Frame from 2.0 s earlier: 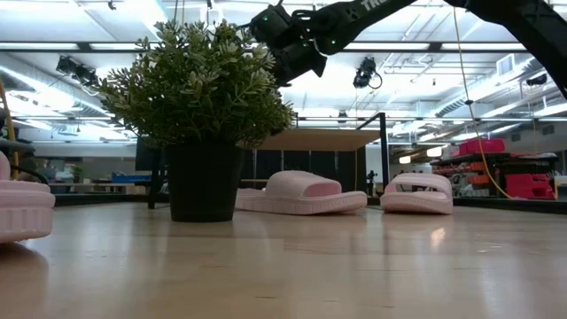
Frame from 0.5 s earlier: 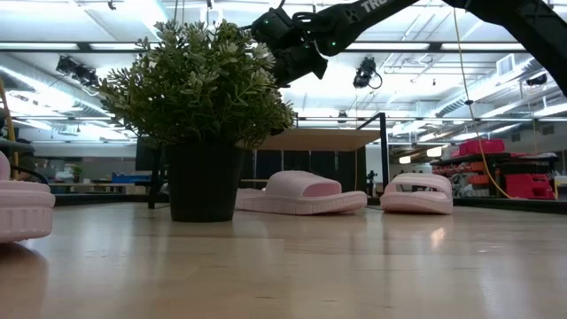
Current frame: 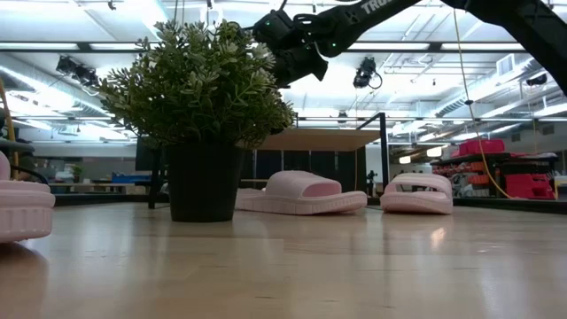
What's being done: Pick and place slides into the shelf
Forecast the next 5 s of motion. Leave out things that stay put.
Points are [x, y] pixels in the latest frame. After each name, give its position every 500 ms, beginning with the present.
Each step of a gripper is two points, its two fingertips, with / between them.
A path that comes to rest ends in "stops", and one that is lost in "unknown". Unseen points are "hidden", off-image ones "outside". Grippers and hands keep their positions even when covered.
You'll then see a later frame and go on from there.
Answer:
robot's left gripper: outside outside outside outside outside [163, 29]/[165, 13] [166, 28]/[166, 13] [168, 26]/[174, 10] [174, 22]/[181, 5] [180, 30]/[187, 14] [184, 36]/[191, 20]
robot's right gripper: [200, 79]/[220, 115] [202, 75]/[221, 112] [210, 79]/[229, 115] [222, 69]/[242, 105] [291, 54]/[315, 84] [358, 60]/[384, 92] [367, 81]/[393, 107] [382, 70]/[397, 98] [420, 97]/[429, 116] [422, 129]/[434, 137] [423, 169]/[433, 163]

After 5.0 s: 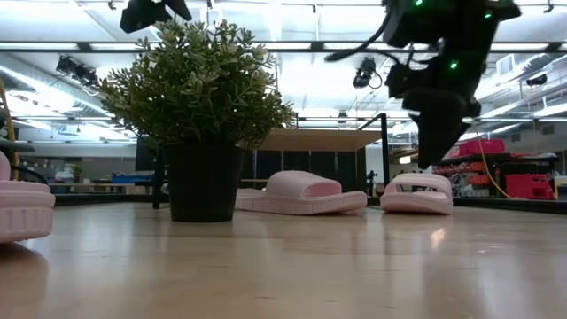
pink slide sandal: [417, 194] [417, 194] [418, 194] [423, 195] [429, 196] [430, 169] [428, 125] [426, 82] [374, 84] [322, 87] [276, 90]
robot's right gripper: [423, 169]/[433, 163] [427, 184]/[431, 170] [423, 188]/[426, 169] [432, 197]/[435, 177] [432, 191]/[433, 189] [458, 164]/[458, 163] [493, 113]/[493, 113] [436, 58]/[436, 58] [376, 13]/[376, 12] [324, 46]/[324, 46] [292, 67]/[292, 67]

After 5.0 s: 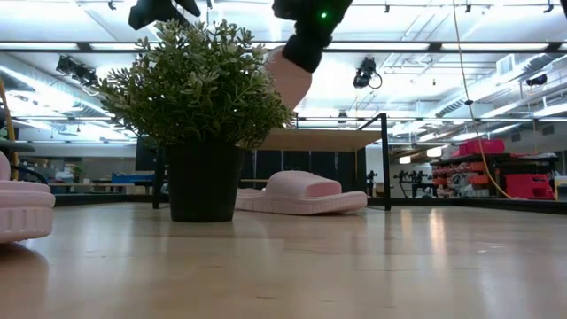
pink slide sandal: [276, 90] [262, 111] [258, 113] [259, 114] [261, 115] [263, 115] [264, 115] [266, 115] [262, 116] stops
robot's right gripper: [292, 67]/[292, 67] [278, 89]/[278, 89] [269, 96]/[269, 96] [272, 104]/[272, 103] [279, 111]/[280, 111] [280, 112]/[280, 112] [279, 111]/[279, 110] [284, 104]/[284, 104] [270, 106]/[271, 106] [261, 109]/[265, 106] [270, 115]/[275, 111]

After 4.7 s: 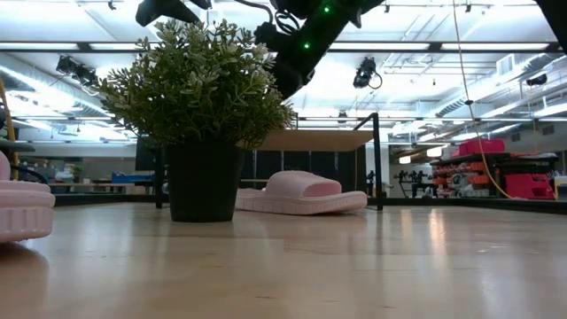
robot's left gripper: [201, 24]/[208, 9] [201, 24]/[208, 9] [201, 24]/[208, 10] [200, 25]/[208, 11] [195, 31]/[202, 17] [192, 29]/[198, 14] [192, 29]/[198, 14] [191, 30]/[197, 14] [149, 35]/[156, 15] [120, 23]/[130, 1] [77, 26]/[85, 4]
robot's right gripper: [264, 112]/[269, 108] [272, 117]/[277, 111] [268, 102]/[274, 96] [273, 90]/[278, 85] [320, 59]/[327, 60] [381, 68]/[394, 77] [407, 90]/[424, 107] stops

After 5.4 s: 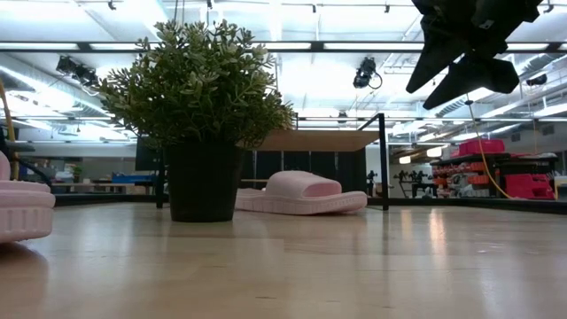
robot's right gripper: [409, 92]/[425, 107] [405, 47]/[413, 75] outside/[442, 2] outside outside outside outside outside outside outside outside

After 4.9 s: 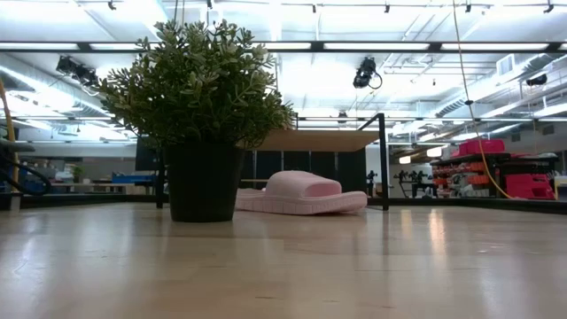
pink slide sandal: hidden hidden [229, 2] [265, 4] [307, 10] [315, 37] [321, 65] [323, 75] [317, 80] [317, 88] [317, 102]
robot's left gripper: outside outside outside [242, 1]/[242, 0] outside [282, 30]/[282, 30] [302, 38]/[302, 37] [292, 54]/[291, 54] [288, 54]/[288, 54] [288, 62]/[288, 61] [289, 78]/[289, 78]
robot's right gripper: outside outside outside outside outside outside outside/[392, 2] [377, 1]/[382, 5] [367, 8]/[371, 14] [361, 7]/[365, 12] [353, 14]/[358, 19]

